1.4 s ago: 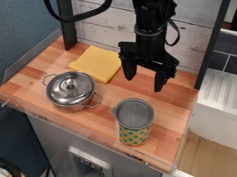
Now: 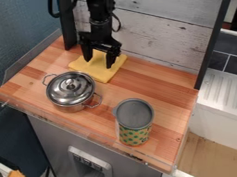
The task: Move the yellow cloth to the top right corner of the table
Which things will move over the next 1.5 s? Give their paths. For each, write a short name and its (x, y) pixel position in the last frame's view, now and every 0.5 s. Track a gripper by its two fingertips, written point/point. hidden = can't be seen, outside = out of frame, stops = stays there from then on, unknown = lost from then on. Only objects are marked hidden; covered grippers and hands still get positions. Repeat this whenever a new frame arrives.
yellow cloth: (98, 63) (97, 63) (129, 74) (156, 82)
black robot gripper: (87, 61)/(108, 68) (88, 66)/(109, 72) (120, 76)/(142, 82) (148, 83)/(171, 91)

